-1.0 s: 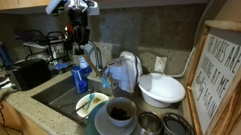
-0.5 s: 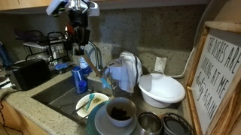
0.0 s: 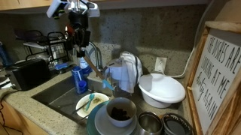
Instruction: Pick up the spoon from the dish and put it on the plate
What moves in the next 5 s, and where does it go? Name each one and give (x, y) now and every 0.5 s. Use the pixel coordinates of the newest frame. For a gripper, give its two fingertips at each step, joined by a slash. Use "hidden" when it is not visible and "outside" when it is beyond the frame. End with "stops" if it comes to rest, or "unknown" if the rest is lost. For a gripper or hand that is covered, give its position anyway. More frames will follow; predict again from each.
wooden-handled spatula spoon with blue tip: (96, 70) (103, 82) (107, 90) (109, 92) (100, 75) (95, 68) (95, 69) (93, 72) (78, 70) (82, 72) (82, 78)
gripper: (83, 57)/(80, 57) (88, 82)/(86, 82) (91, 86)/(89, 86) (91, 81)/(88, 81) (86, 64)/(84, 64) (81, 57)/(78, 57) (85, 60)/(82, 60) (82, 60)/(80, 59) (71, 59)/(68, 57) (76, 62)/(73, 60) (77, 71)/(74, 69)

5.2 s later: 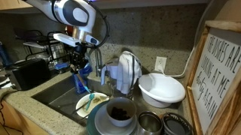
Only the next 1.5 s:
wooden-handled spatula spoon with blue tip: (81, 80) (82, 108) (83, 117) (85, 117)
gripper: (76, 74)/(73, 72) (77, 77)/(71, 74) (80, 77)/(70, 71) (81, 76)/(70, 71)

